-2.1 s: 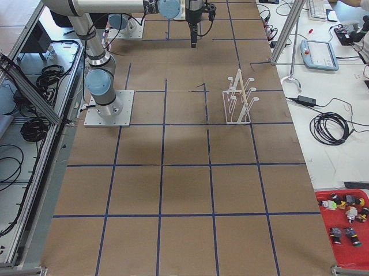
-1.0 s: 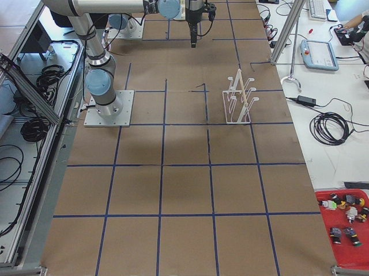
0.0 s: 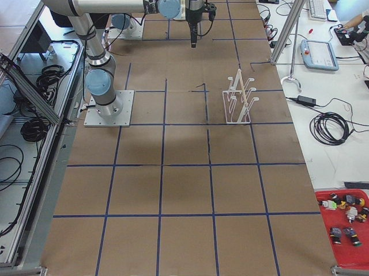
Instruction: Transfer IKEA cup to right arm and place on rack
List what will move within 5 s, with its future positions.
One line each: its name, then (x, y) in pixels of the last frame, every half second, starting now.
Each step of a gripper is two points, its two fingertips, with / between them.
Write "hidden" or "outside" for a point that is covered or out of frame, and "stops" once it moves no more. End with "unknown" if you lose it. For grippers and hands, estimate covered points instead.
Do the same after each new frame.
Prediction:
robot's left gripper: outside outside outside outside outside/(199, 5) (195, 7)/(196, 13) (196, 8)/(196, 14) (196, 9)/(196, 13) (198, 8)/(198, 8) outside outside
robot's right gripper: (193, 36)/(193, 47) (194, 36)/(194, 47) (194, 38)/(194, 49) (202, 37)/(202, 48) (212, 30)/(213, 43) (216, 25)/(216, 39) (219, 16)/(217, 33) (216, 13)/(212, 30) (214, 9)/(210, 26) (214, 3)/(210, 21) (215, 3)/(210, 20)

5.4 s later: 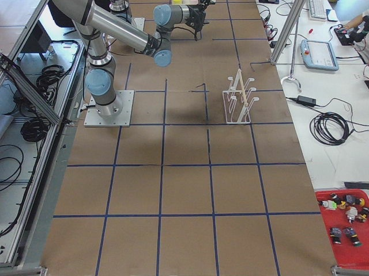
white cup: hidden (216, 2) (213, 6) (209, 11) stops
robot's left gripper: outside outside (206, 5)/(206, 5) (202, 11)/(202, 11) stops
robot's right gripper: (214, 5)/(209, 22) (211, 8)/(205, 24) (211, 6)/(204, 21) (211, 10)/(203, 23) (209, 11)/(200, 25) (207, 10)/(199, 24) (206, 9)/(199, 23) (212, 9)/(204, 23) (216, 10)/(207, 24) stops

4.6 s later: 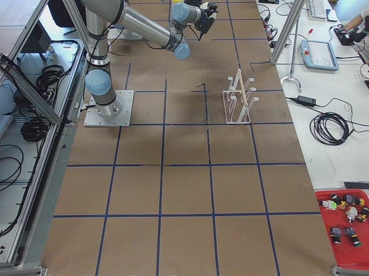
white cup: (209, 13) (209, 13) (209, 13) (209, 13) (209, 13) (214, 16) (225, 26) (237, 41) (246, 52) (253, 62) (255, 68)
robot's left gripper: (202, 13)/(202, 13) (202, 12)/(202, 12) (202, 12)/(202, 12) (203, 11)/(202, 12) (206, 9)/(199, 11) (208, 4)/(197, 8) outside/(205, 3) outside outside outside outside
robot's right gripper: (217, 13)/(209, 26) (216, 11)/(207, 24) (215, 11)/(207, 23) (215, 12)/(209, 22) (215, 12)/(208, 22) (217, 13)/(211, 23) (230, 21)/(225, 32) (242, 38)/(239, 50) (250, 48)/(250, 60) (259, 57)/(260, 67) (262, 65)/(264, 74)

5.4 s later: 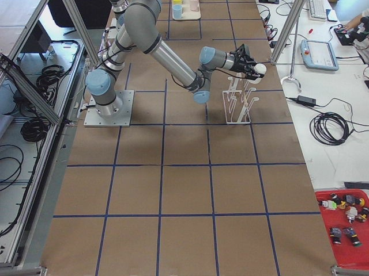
white cup: (257, 74) (254, 79) (251, 84) stops
robot's left gripper: outside outside (177, 0)/(177, 6) (178, 6)/(177, 13) (178, 8)/(178, 15) (179, 9)/(178, 15) (178, 11)/(178, 12) (184, 2)/(184, 2) outside outside outside
robot's right gripper: (261, 67)/(264, 76) (258, 69)/(260, 78) (256, 65)/(258, 77) (257, 55)/(260, 67) (253, 36)/(257, 48) (233, 22)/(234, 38) (218, 14)/(217, 33) (210, 6)/(207, 24) (207, 5)/(204, 22) stops

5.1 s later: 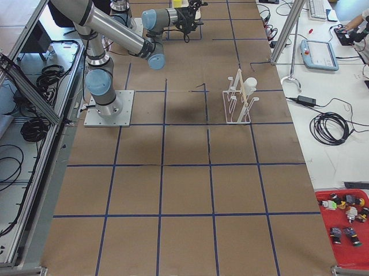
robot's left gripper: outside outside (218, 6)/(218, 6) (210, 10)/(210, 10) stops
robot's right gripper: (208, 6)/(204, 23) (207, 6)/(203, 23) (208, 8)/(202, 23) (209, 12)/(201, 25) (212, 13)/(203, 26) (217, 11)/(207, 23) (221, 9)/(211, 22) (221, 10)/(212, 22) (221, 10)/(212, 22) (221, 11)/(214, 20) (221, 11)/(214, 20)

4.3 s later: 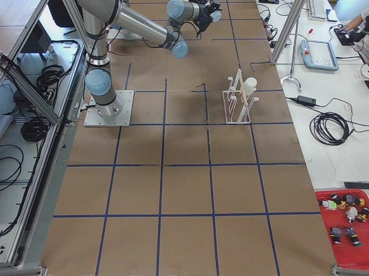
light blue cup: (214, 14) (215, 15) (219, 16) (223, 18) (228, 22) (238, 38) (247, 55) (256, 69) (261, 82) (262, 89) (260, 93)
robot's left gripper: (208, 11)/(207, 11) (208, 10)/(208, 10) (212, 9)/(206, 10) (215, 3)/(205, 5) outside outside outside outside stops
robot's right gripper: (221, 11)/(213, 21) (221, 11)/(214, 20) (221, 11)/(214, 20) (225, 10)/(218, 20) (236, 18)/(230, 29) (244, 31)/(240, 44) (253, 50)/(251, 62) (263, 63)/(264, 73) (266, 75)/(268, 85) (267, 83)/(268, 93) (266, 87)/(267, 97)

